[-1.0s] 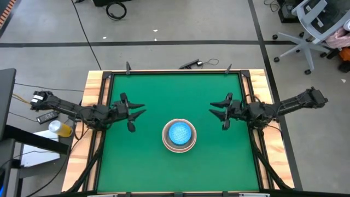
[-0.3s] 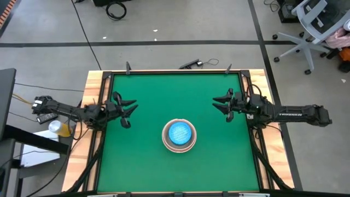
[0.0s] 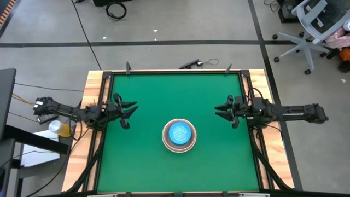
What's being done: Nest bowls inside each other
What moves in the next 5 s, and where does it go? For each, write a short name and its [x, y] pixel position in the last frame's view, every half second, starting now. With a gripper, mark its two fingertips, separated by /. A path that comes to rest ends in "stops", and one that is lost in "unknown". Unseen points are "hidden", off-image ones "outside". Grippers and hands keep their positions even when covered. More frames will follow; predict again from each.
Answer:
robot's left gripper: [137, 103]/[138, 107] [133, 99]/[134, 104] [134, 101]/[135, 105] [135, 105]/[136, 109] [136, 107]/[137, 111] [135, 108]/[136, 112] [129, 107]/[129, 112] [134, 106]/[135, 110] [138, 109]/[138, 113] [136, 108]/[136, 112] [135, 106]/[135, 110]

